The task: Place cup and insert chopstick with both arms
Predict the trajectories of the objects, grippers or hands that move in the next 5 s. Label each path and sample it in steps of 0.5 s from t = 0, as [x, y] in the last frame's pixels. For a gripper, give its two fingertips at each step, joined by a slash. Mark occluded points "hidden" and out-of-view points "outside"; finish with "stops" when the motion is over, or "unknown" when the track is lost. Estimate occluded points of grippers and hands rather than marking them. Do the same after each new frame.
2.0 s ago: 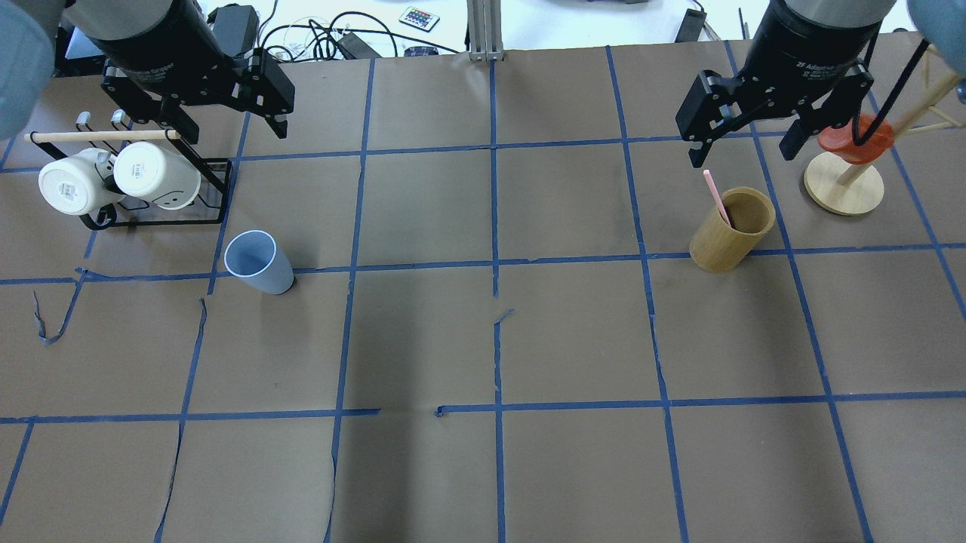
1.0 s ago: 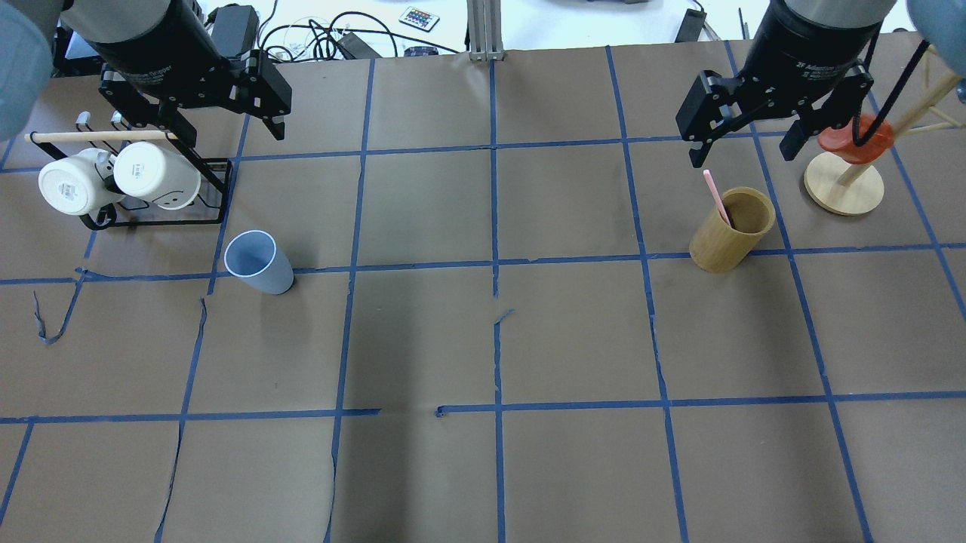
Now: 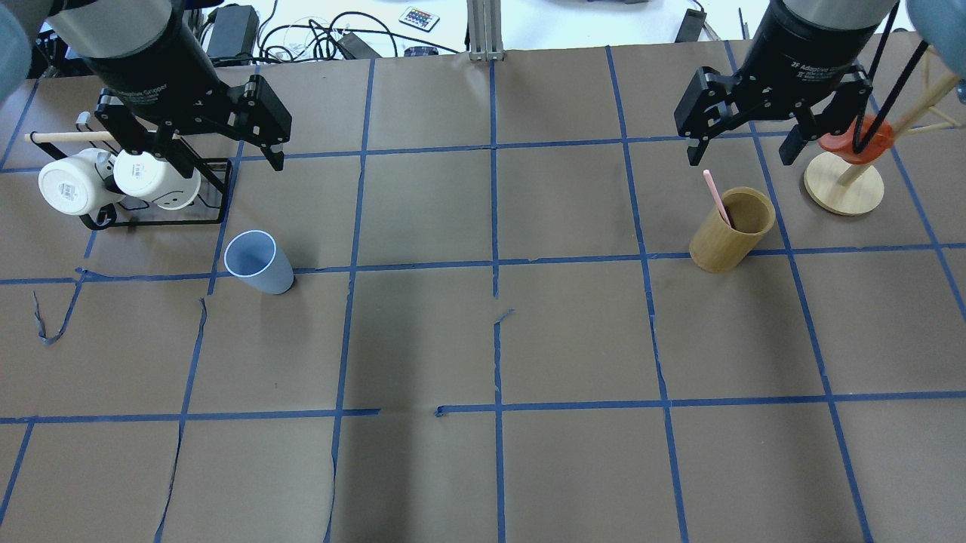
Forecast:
light blue cup: [260, 262] [260, 262] [260, 262] [260, 262] [260, 262] [260, 262] [260, 262] [261, 258] [280, 244] [382, 234] [458, 220]
robot's left gripper: [195, 171]/[277, 163] [196, 177]/[278, 170] [198, 179]/[279, 171] [182, 178]/[258, 176] [159, 210]/[220, 214] [185, 236]/[240, 237] [211, 263]/[251, 263] [232, 261]/[236, 261] [251, 243]/[254, 243] [373, 236]/[376, 235] [442, 217]/[445, 217]
robot's right gripper: [695, 159]/[779, 159] [696, 161]/[781, 161] [697, 163]/[782, 166] [737, 150]/[822, 160] [762, 142]/[833, 174] [721, 128]/[774, 174] [698, 137]/[739, 186] [684, 154]/[719, 200] [680, 180]/[701, 209] [683, 185]/[700, 207] [691, 188]/[704, 206]

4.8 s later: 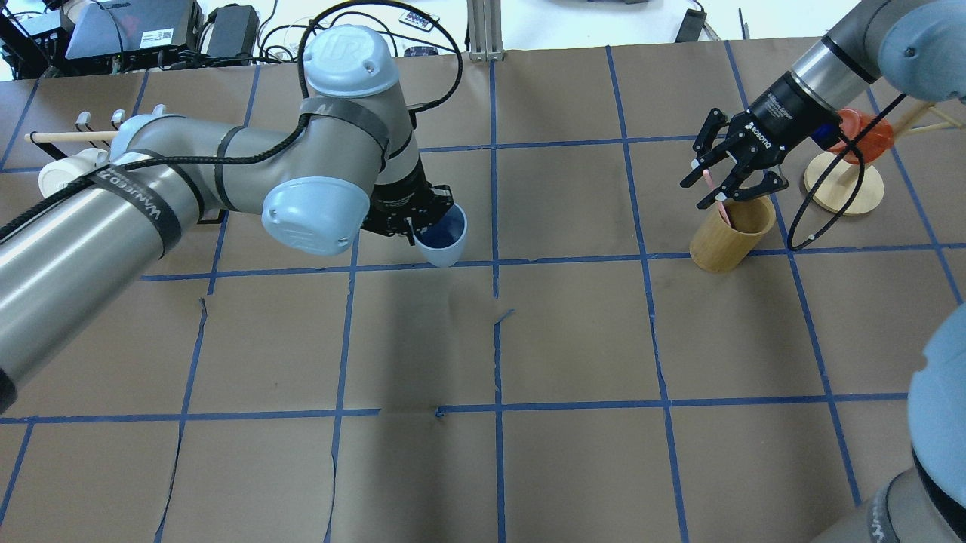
light blue cup: [439, 235] [484, 198] [490, 190] [495, 196] stops
pink chopstick: [720, 205] [725, 207] [726, 208] [735, 199] [748, 181] [706, 148] [629, 122] [504, 106] [483, 121] [481, 150] [479, 178]
robot's left gripper: [425, 232]/[428, 231] [458, 204]/[460, 203] [468, 195]/[470, 194] [471, 204]/[474, 203] [466, 204]/[489, 196] [383, 157]/[443, 147] [254, 118]/[326, 119] [218, 140]/[294, 144] [216, 162]/[293, 159] stops
robot's right gripper: [686, 186]/[701, 206] [709, 194]/[713, 199] [710, 188]/[714, 193] [722, 184]/[726, 189] [731, 160]/[735, 166] [686, 135]/[690, 141] [585, 92]/[588, 99] [478, 81]/[480, 87] [454, 105]/[455, 110] [446, 125]/[447, 131] [445, 121]/[450, 139]

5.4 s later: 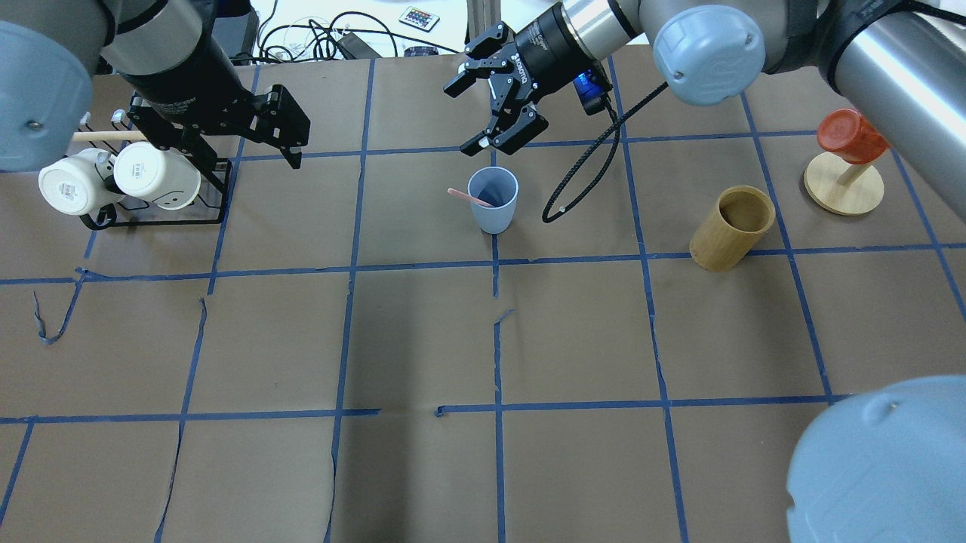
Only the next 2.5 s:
robot's right gripper: [450, 99]/[464, 150] [509, 85]/[532, 144] [590, 114]/[647, 157] [649, 151]/[725, 157] [681, 148]/[757, 141] [696, 137]/[773, 131]

